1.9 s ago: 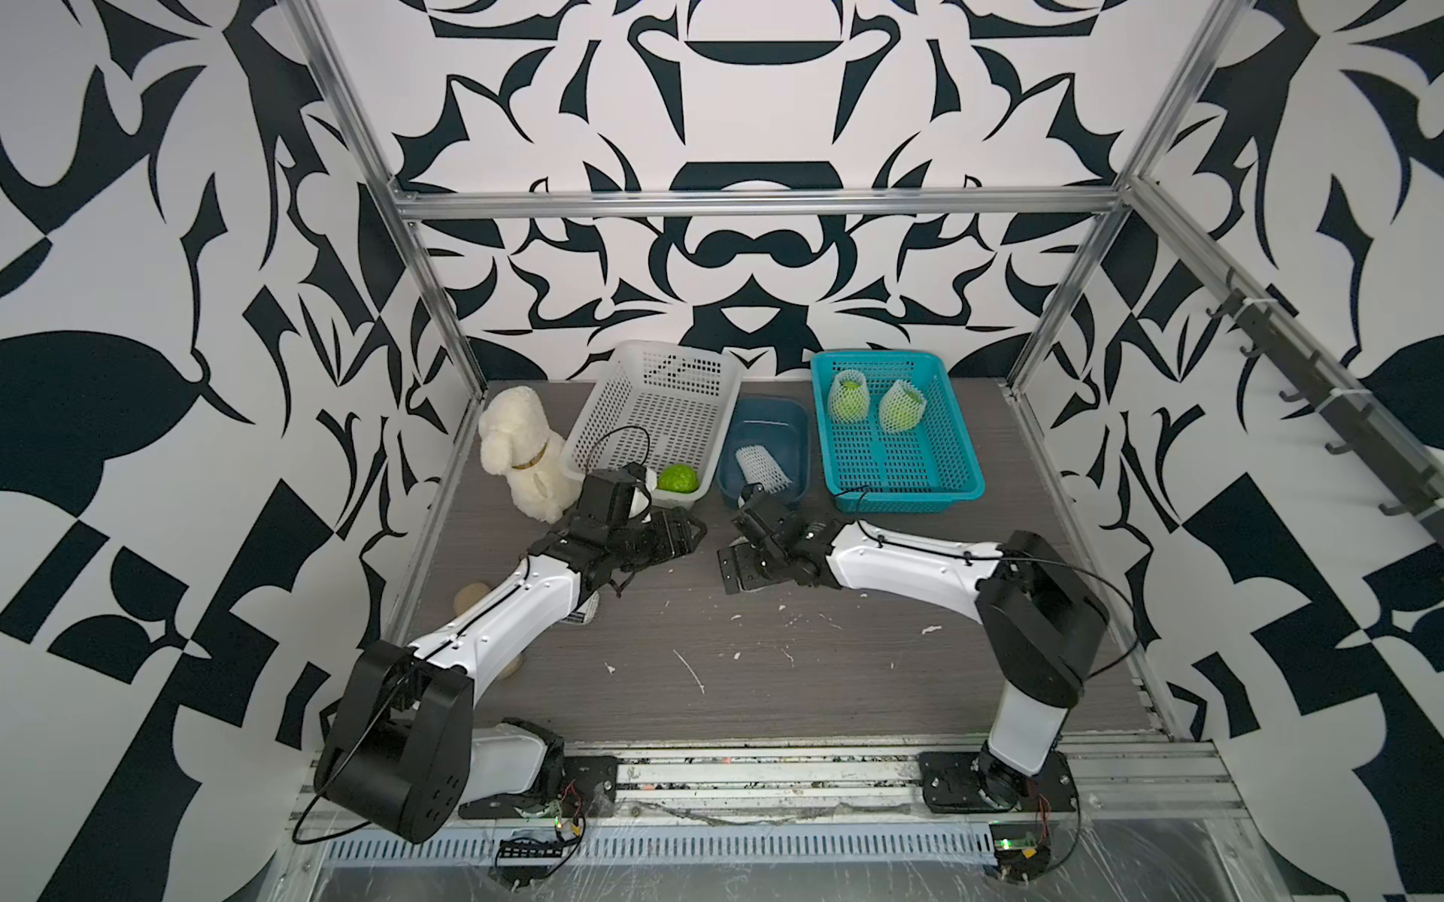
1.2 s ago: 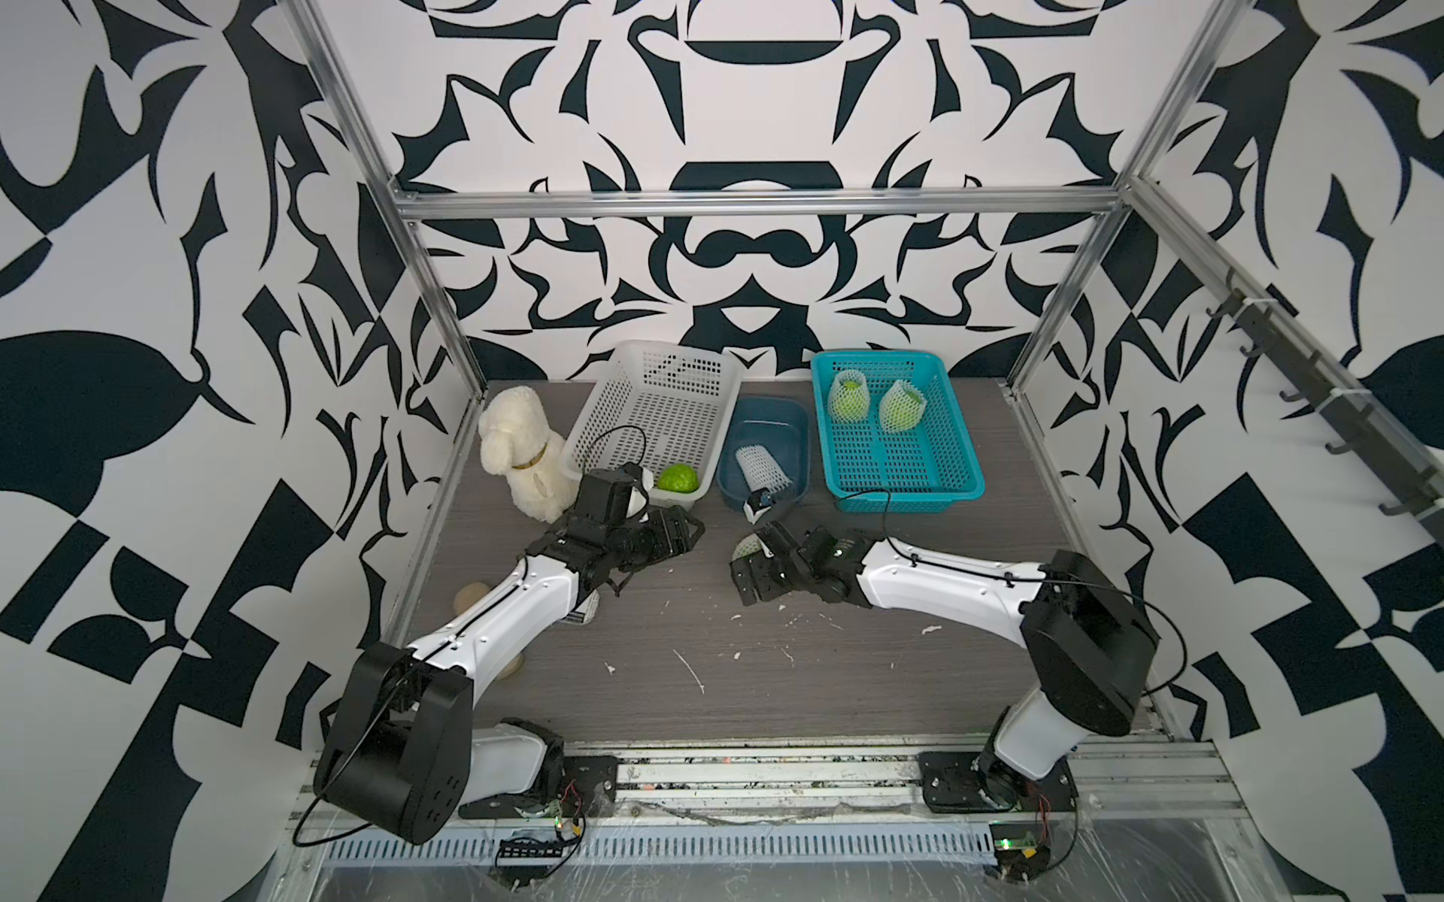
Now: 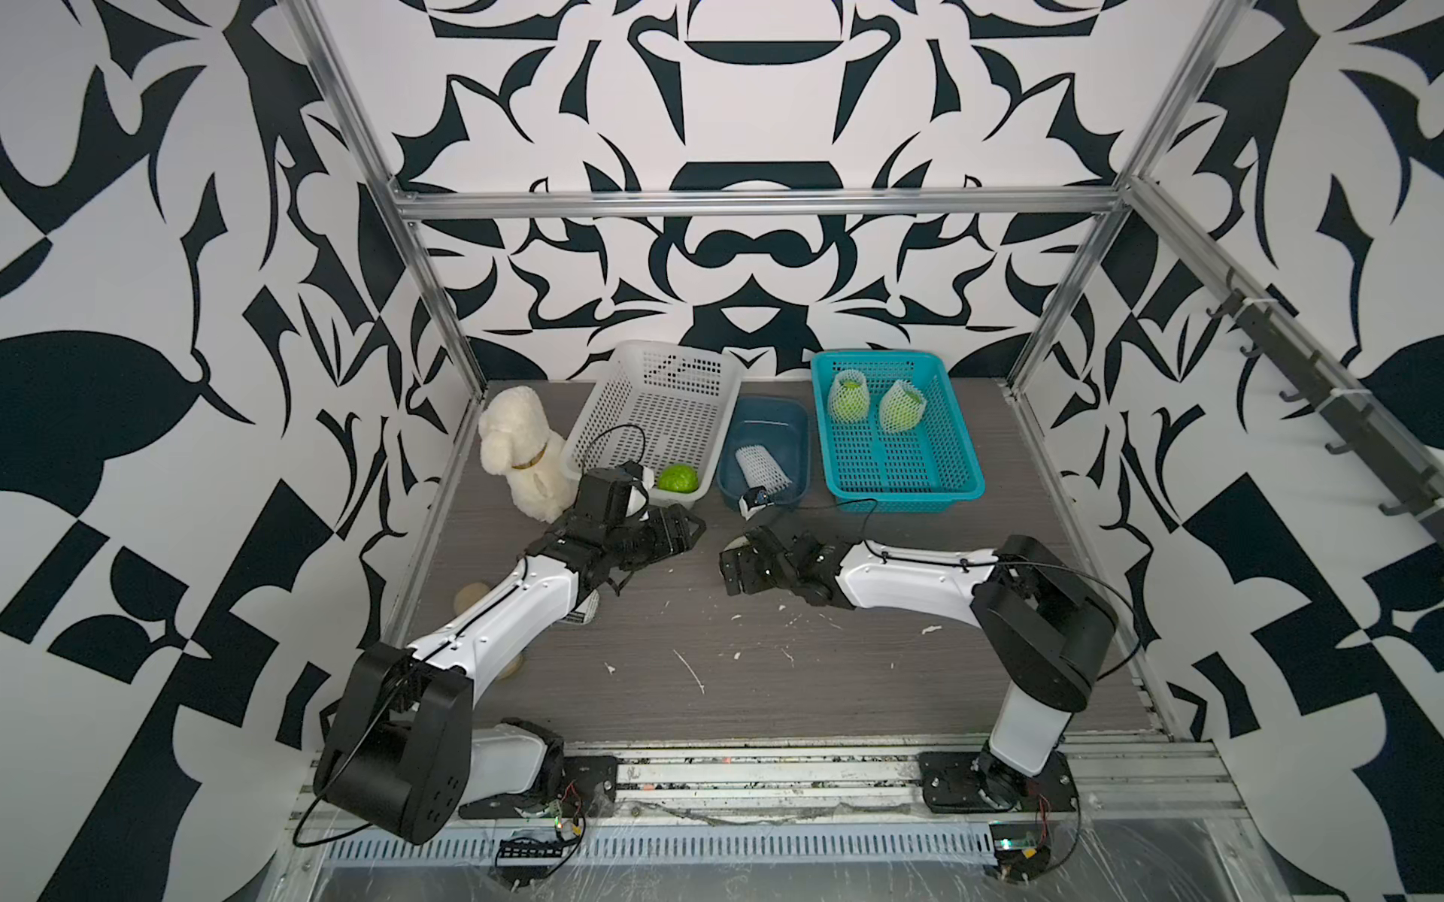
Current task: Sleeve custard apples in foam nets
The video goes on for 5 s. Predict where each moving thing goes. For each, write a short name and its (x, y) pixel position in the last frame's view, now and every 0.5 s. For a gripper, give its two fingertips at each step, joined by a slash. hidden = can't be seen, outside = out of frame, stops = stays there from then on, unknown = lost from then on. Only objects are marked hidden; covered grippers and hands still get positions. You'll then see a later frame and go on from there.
custard apple in foam net: (751, 559) hidden hidden (751, 564) (757, 548) (762, 532) (767, 516) (756, 533) (742, 559) (745, 582) (738, 584)
robot's right gripper: (716, 565)/(764, 553) (715, 559)/(760, 551) (718, 575)/(767, 563) (722, 572)/(773, 557) (719, 577)/(768, 563) (724, 574)/(763, 563) (749, 538)/(785, 534) (761, 533)/(790, 529) (753, 570)/(779, 573) (755, 563)/(785, 564) (744, 548)/(776, 538)

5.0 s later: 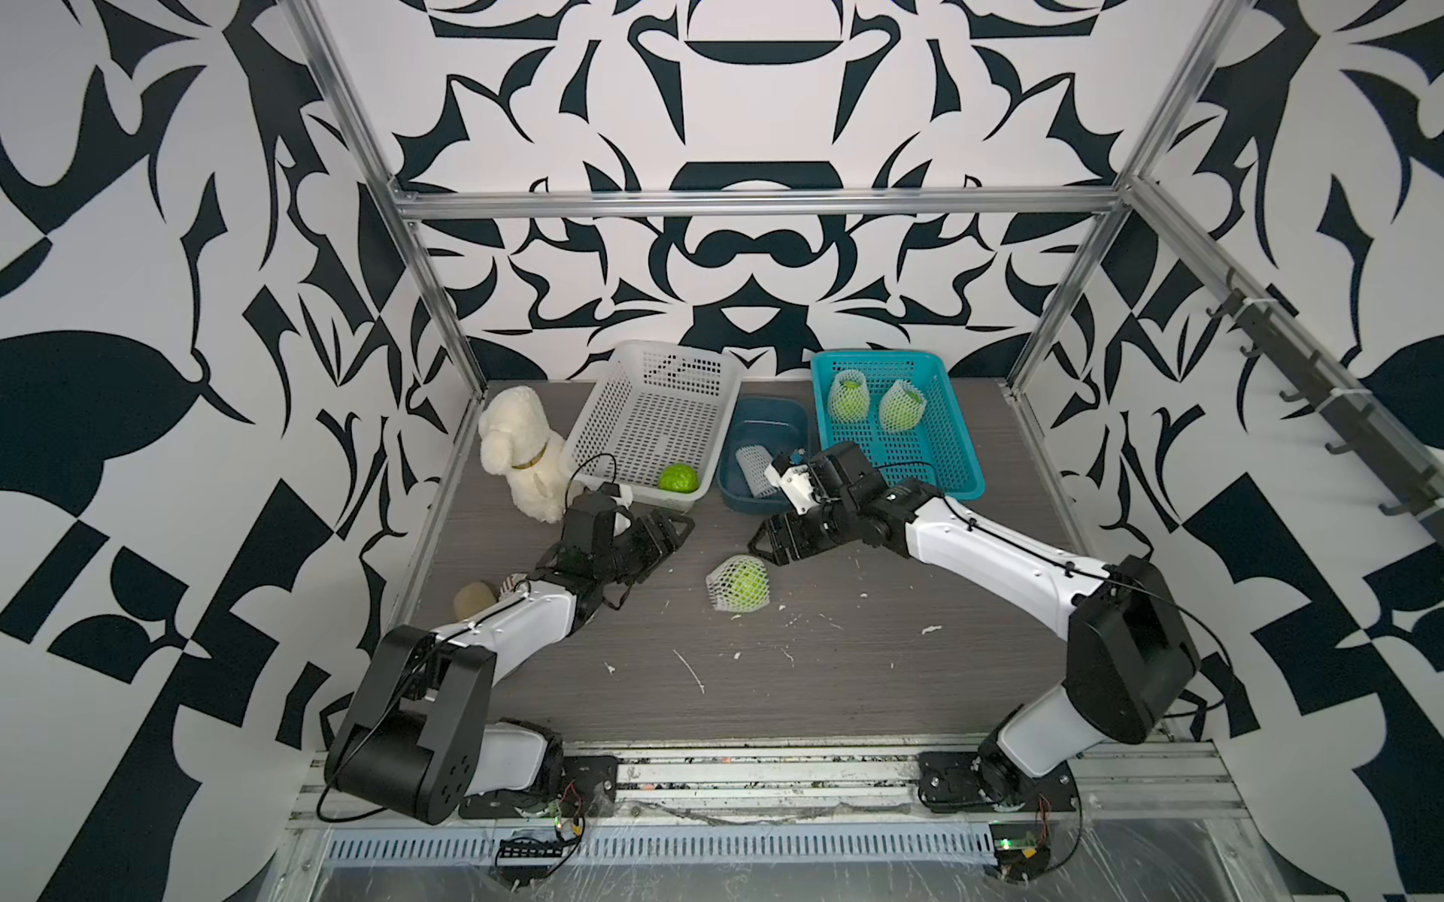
custard apple in foam net: (738, 584) (738, 586) (738, 587) (740, 588) (740, 589) (741, 584) (746, 565) (772, 525) (773, 490) (768, 479) (763, 476)
robot's left gripper: (669, 547)/(694, 524) (655, 548)/(681, 524) (644, 545)/(669, 521) (645, 547)/(670, 523) (645, 548)/(670, 524) (644, 550)/(669, 526) (644, 547)/(669, 522) (644, 531)/(669, 506) stops
robot's right gripper: (744, 548)/(776, 538) (720, 587)/(745, 544) (720, 606)/(731, 554) (729, 617)/(740, 565) (729, 609)/(742, 558) (729, 609)/(744, 559) (733, 592)/(751, 557) (760, 545)/(788, 522) (757, 505)/(786, 491) (745, 488)/(764, 478) (746, 486)/(764, 476)

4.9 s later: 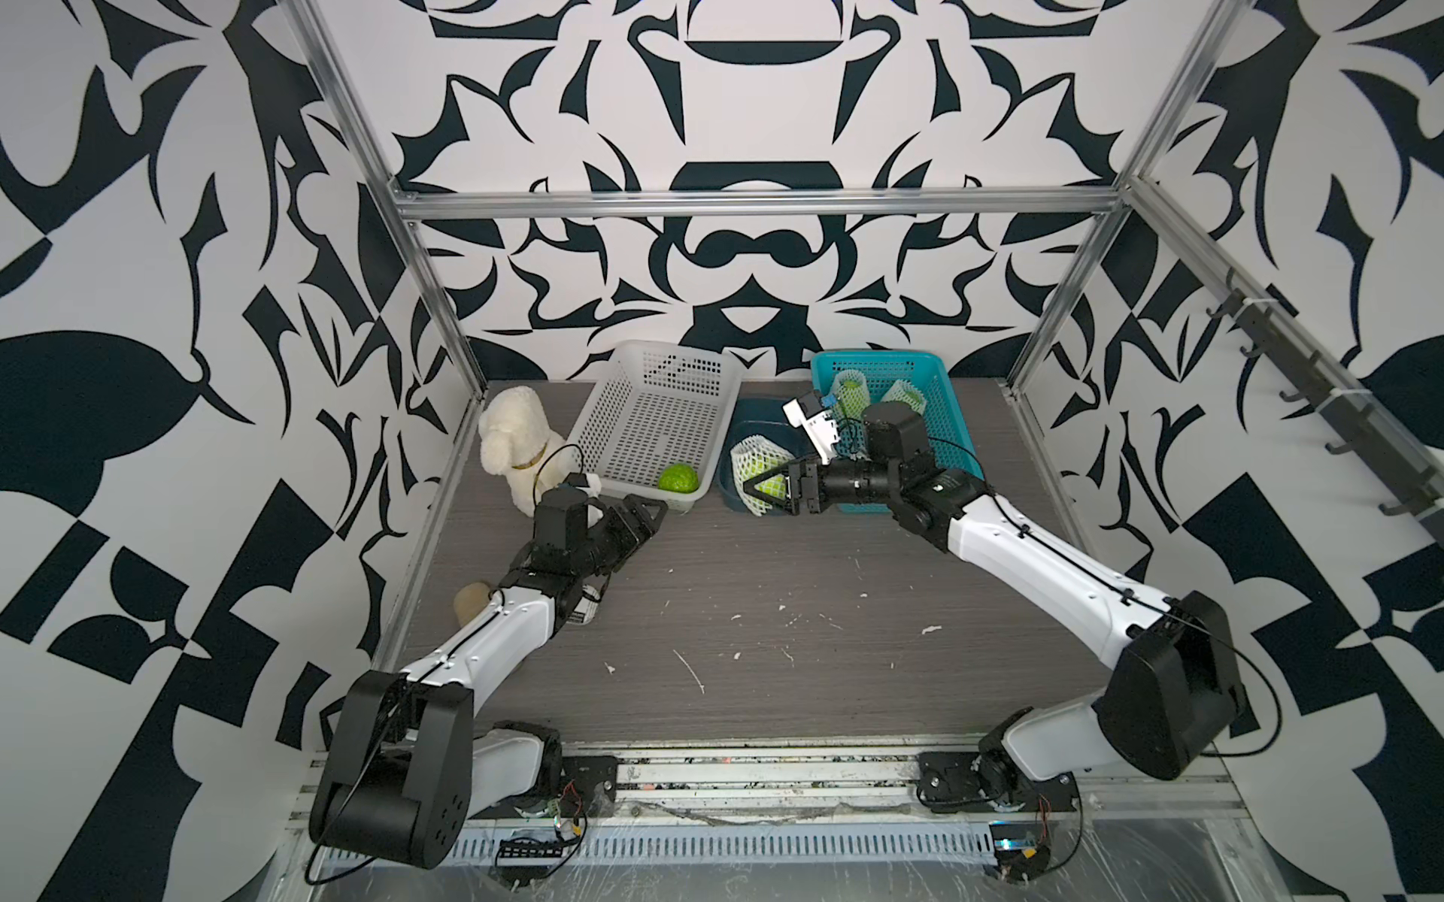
custard apple in foam net: (763, 476) (765, 476) (848, 437) (852, 442) (855, 447) stops
robot's left gripper: (639, 531)/(664, 505) (639, 531)/(664, 505) (636, 532)/(669, 503) (633, 535)/(668, 507) (628, 537)/(664, 508) (627, 538)/(663, 509) (627, 536)/(663, 507) (617, 478)/(660, 454) (624, 445)/(672, 429) (648, 473)/(694, 463) (656, 488)/(692, 483)
robot's right gripper: (745, 486)/(763, 476) (746, 485)/(765, 475) (827, 443)/(861, 441) (870, 450)/(907, 453) (850, 448)/(885, 451) (835, 452)/(880, 456) (835, 451)/(881, 454) (845, 415)/(895, 419) (880, 401)/(936, 405) (885, 422)/(941, 425) (887, 423)/(944, 426)

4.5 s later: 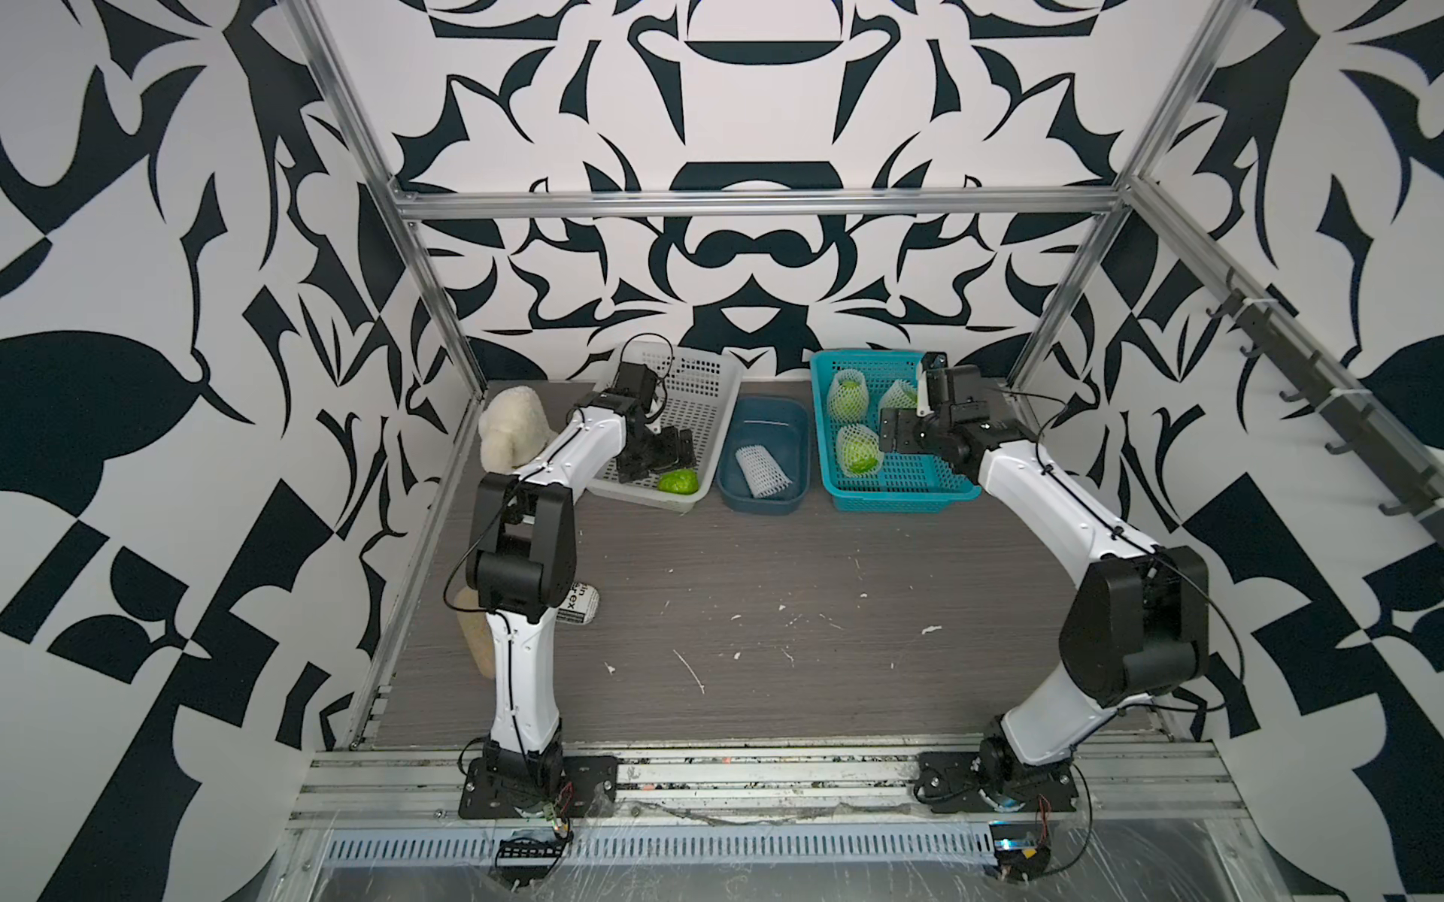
green custard apple: (677, 478) (687, 482) (696, 486) (706, 489) (758, 582) hidden (754, 589) stops
robot's left gripper: (648, 473)/(694, 463) (656, 488)/(692, 483) (649, 471)/(685, 467) (691, 483)/(729, 481) (738, 573)/(777, 582) (731, 580)/(786, 591) (673, 514)/(731, 512) (639, 498)/(691, 484) (644, 503)/(693, 488) (675, 496)/(720, 500) (733, 495)/(777, 519)
robot's right gripper: (885, 422)/(941, 425) (887, 423)/(944, 426) (890, 424)/(947, 427) (888, 445)/(944, 449) (884, 472)/(938, 480) (876, 474)/(928, 481) (772, 454)/(802, 447) (744, 449)/(770, 440) (749, 461)/(749, 461) (767, 412)/(767, 412) (781, 457)/(781, 457)

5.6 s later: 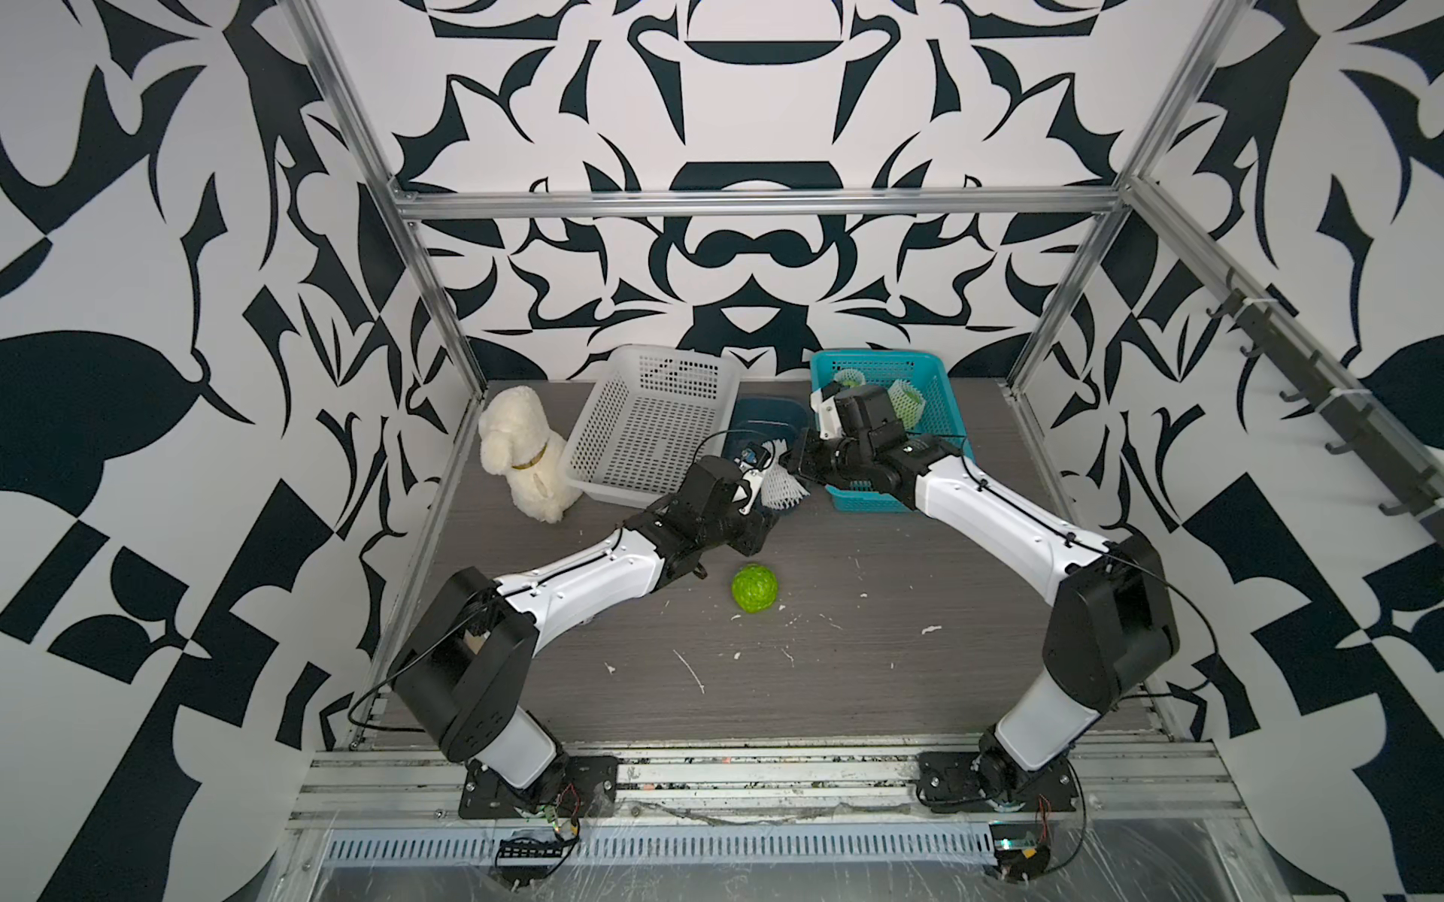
white foam net: (781, 480) (778, 483) (756, 465) (760, 485) stops
robot's left gripper: (750, 500)/(778, 516) (766, 496)/(768, 497) (748, 487)/(750, 488) (754, 508)/(756, 509) (757, 512)/(759, 512) (750, 509)/(764, 512) (729, 500)/(769, 504) (749, 500)/(784, 502) (762, 499)/(764, 499) (750, 496)/(752, 496) (745, 494)/(747, 494)
robot's right gripper: (778, 458)/(778, 458) (770, 460)/(791, 467) (790, 479)/(822, 475) (762, 514)/(791, 505) (767, 496)/(794, 487) (770, 483)/(771, 483) (790, 492)/(791, 492) (787, 494)/(787, 494) (792, 493)/(792, 493) (797, 493)/(798, 493) (765, 487)/(793, 487)

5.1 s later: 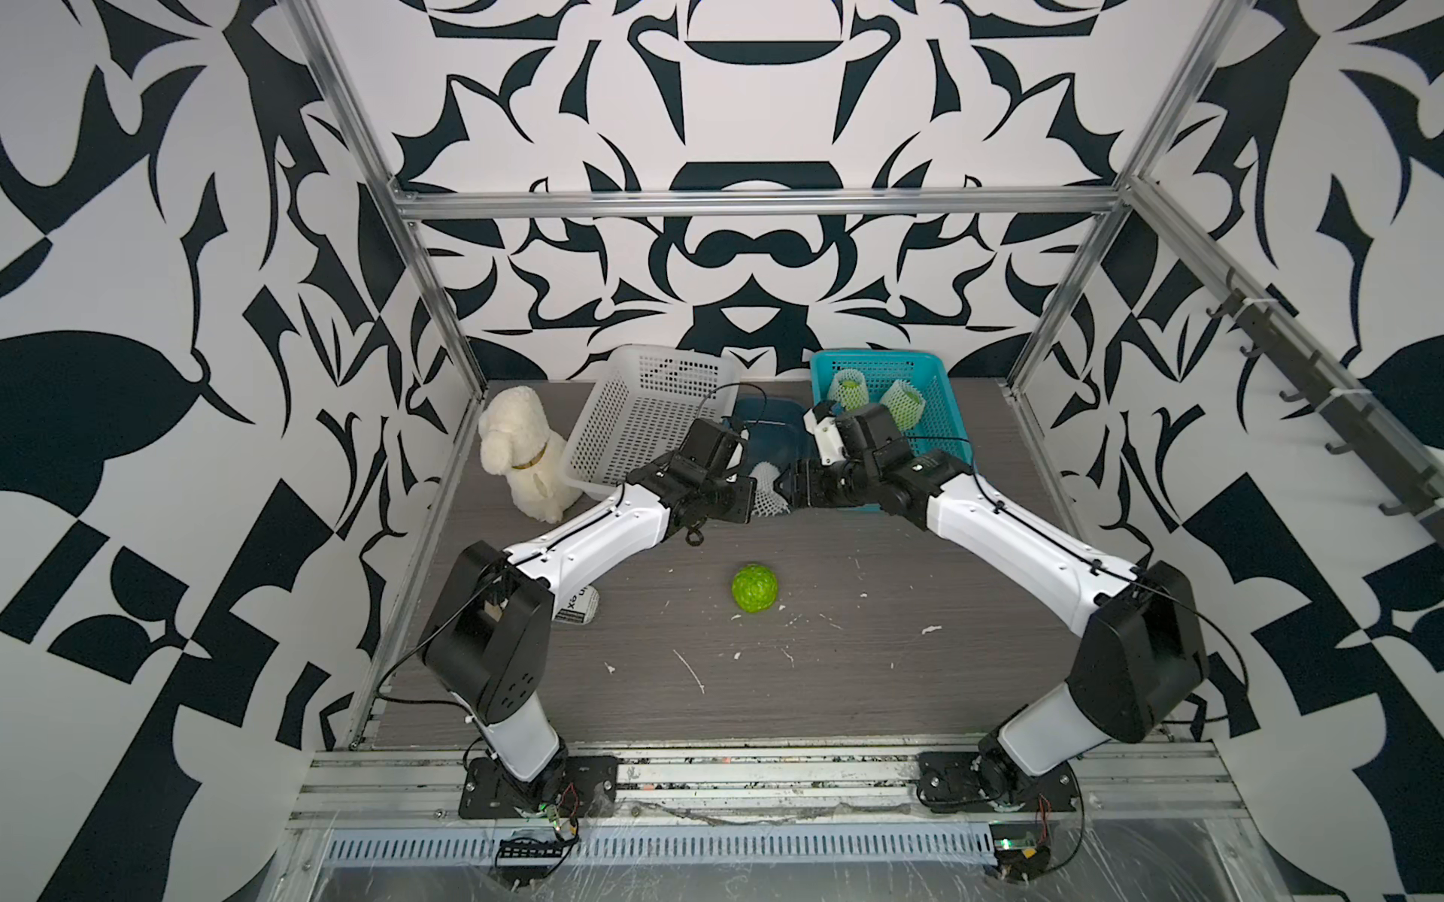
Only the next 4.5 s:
white foam net: (767, 489) (786, 502) (800, 512) (798, 512) (800, 519) (781, 554) (767, 566) (760, 562) (760, 573) (758, 575)
robot's left gripper: (744, 496)/(746, 497) (772, 503)/(773, 504) (778, 508)/(779, 509) (768, 508)/(770, 509) (714, 514)/(742, 522) (679, 530)/(707, 531) stops
robot's right gripper: (774, 482)/(805, 482) (819, 458)/(845, 462) (808, 473)/(820, 478) (811, 481)/(812, 481) (815, 485)/(815, 485) (770, 541)/(770, 541) (754, 518)/(754, 518) (753, 548)/(753, 548) (768, 553)/(768, 553) (754, 557)/(755, 557)

